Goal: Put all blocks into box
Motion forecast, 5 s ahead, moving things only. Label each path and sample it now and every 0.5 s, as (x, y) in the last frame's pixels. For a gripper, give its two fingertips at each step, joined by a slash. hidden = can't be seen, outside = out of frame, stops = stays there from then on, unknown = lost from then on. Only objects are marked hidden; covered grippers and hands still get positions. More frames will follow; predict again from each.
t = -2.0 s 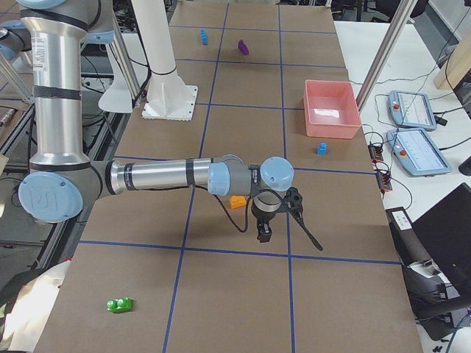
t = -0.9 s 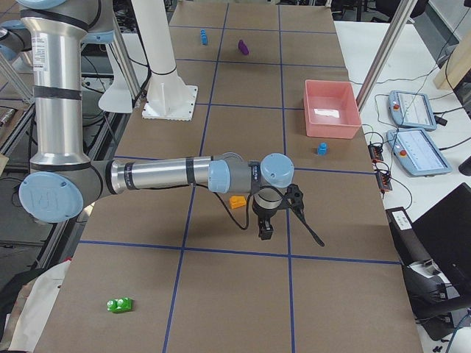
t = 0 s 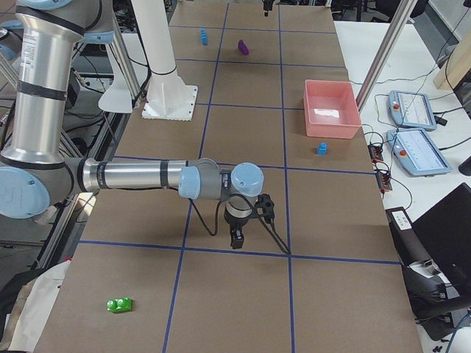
green block: (119, 304) (119, 304) (119, 304) (119, 304) hidden hidden (204, 243) (249, 202) (278, 166) (298, 133) (318, 99)
robot's left gripper: (270, 12)/(266, 18) (270, 12)/(266, 17) (271, 11)/(266, 16) (271, 10)/(266, 16) (271, 10)/(266, 15) (267, 19)/(261, 24) (243, 32)/(234, 36) (223, 35)/(211, 39) (211, 38)/(198, 40) (206, 41)/(194, 42) (205, 39)/(197, 40)
robot's right gripper: (230, 220)/(234, 245) (180, 243)/(181, 269) (143, 271)/(139, 299) (124, 293)/(119, 321) (121, 303)/(119, 315) (152, 278)/(151, 288) (214, 238)/(213, 248) (259, 197)/(259, 205) (282, 154)/(282, 162) (305, 117)/(304, 124) (319, 96)/(319, 102)

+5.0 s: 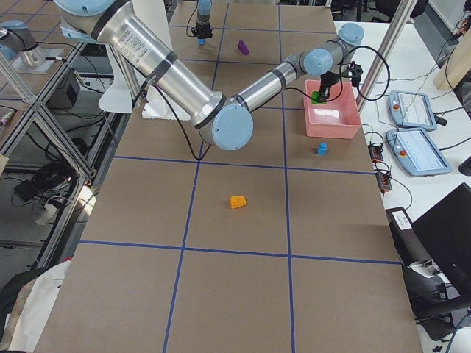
green block: (319, 98) (325, 96) (323, 102) (320, 110) (319, 114) (319, 114) (319, 114) (319, 114) (319, 114) hidden hidden
long blue block: (202, 37) (208, 35) (234, 41) (263, 46) (289, 58) (312, 78) (330, 94) (334, 100) stops
orange block: (237, 201) (237, 201) (237, 201) (237, 201) (237, 201) (237, 201) (237, 201) (237, 201) (240, 199) (266, 177) (291, 156)
robot's left gripper: (205, 39)/(198, 39) (209, 37)/(205, 38) (227, 41)/(224, 42) (262, 42)/(259, 44) (293, 53)/(292, 56) (325, 67)/(325, 70) (336, 65)/(337, 72) (336, 63)/(337, 72) (336, 63)/(336, 72) (327, 63)/(326, 71) (300, 52)/(295, 61)
robot's right gripper: (319, 96)/(319, 102) (326, 95)/(325, 100) (327, 97)/(325, 102) (323, 97)/(320, 111) (320, 118)/(317, 135) (303, 154)/(301, 173) (266, 185)/(264, 206) (239, 185)/(241, 204) (231, 192)/(235, 209) (232, 198)/(234, 205) (273, 162)/(273, 169)

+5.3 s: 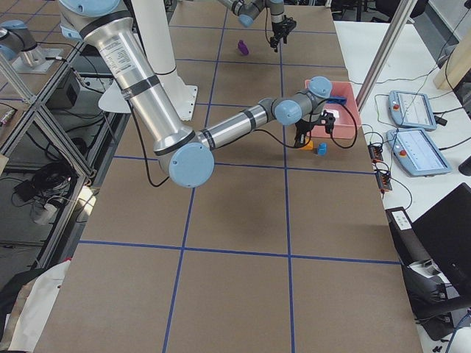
orange block: (305, 144) (331, 119) (337, 113) (332, 118) (326, 122) hidden hidden hidden hidden hidden hidden
purple block: (243, 47) (243, 47) (242, 47) (242, 48) (241, 48) (257, 47) (274, 46) (290, 47) (306, 57) (322, 67) (323, 83)
small blue block: (322, 149) (322, 149) (322, 149) (322, 149) (322, 149) (322, 149) (322, 149) (323, 147) (330, 142) (337, 137) (342, 123)
robot's left gripper: (285, 45)/(276, 53) (265, 35)/(255, 42) (255, 37)/(244, 43) (246, 44)/(235, 48) (243, 48)/(235, 51) (253, 49)/(249, 51) (277, 44)/(273, 47) (289, 45)/(286, 48) (307, 51)/(305, 54) (325, 64)/(323, 67) (327, 75)/(325, 80)
robot's right gripper: (297, 141)/(296, 147) (327, 112)/(325, 118) (332, 104)/(330, 109) (327, 101)/(323, 111) (331, 104)/(327, 117) (334, 122)/(332, 135) (329, 139)/(328, 154) (323, 143)/(323, 158) (321, 148)/(321, 156) (327, 144)/(327, 149) (345, 122)/(345, 127)

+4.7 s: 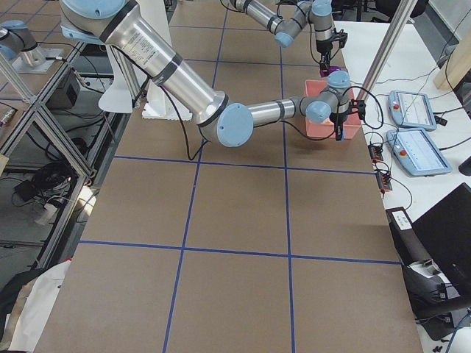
purple block: (330, 71) (317, 94) stops
small blue block: (340, 135) (345, 112) (336, 117) hidden hidden hidden (347, 122) stops
robot's left gripper: (328, 71)/(326, 75) (328, 71)/(325, 79) (335, 50)/(331, 59) (327, 27)/(324, 35) (312, 9)/(309, 15) outside/(295, 4) outside outside/(266, 2) outside/(263, 2) outside/(263, 1) outside
robot's right gripper: (337, 135)/(337, 141) (345, 112)/(345, 117) (336, 103)/(335, 112) (332, 102)/(330, 118) (331, 142)/(330, 162) (316, 190)/(319, 214) (285, 215)/(287, 241) (271, 217)/(276, 243) (267, 219)/(272, 245) (264, 220)/(269, 245) (264, 214)/(271, 238)

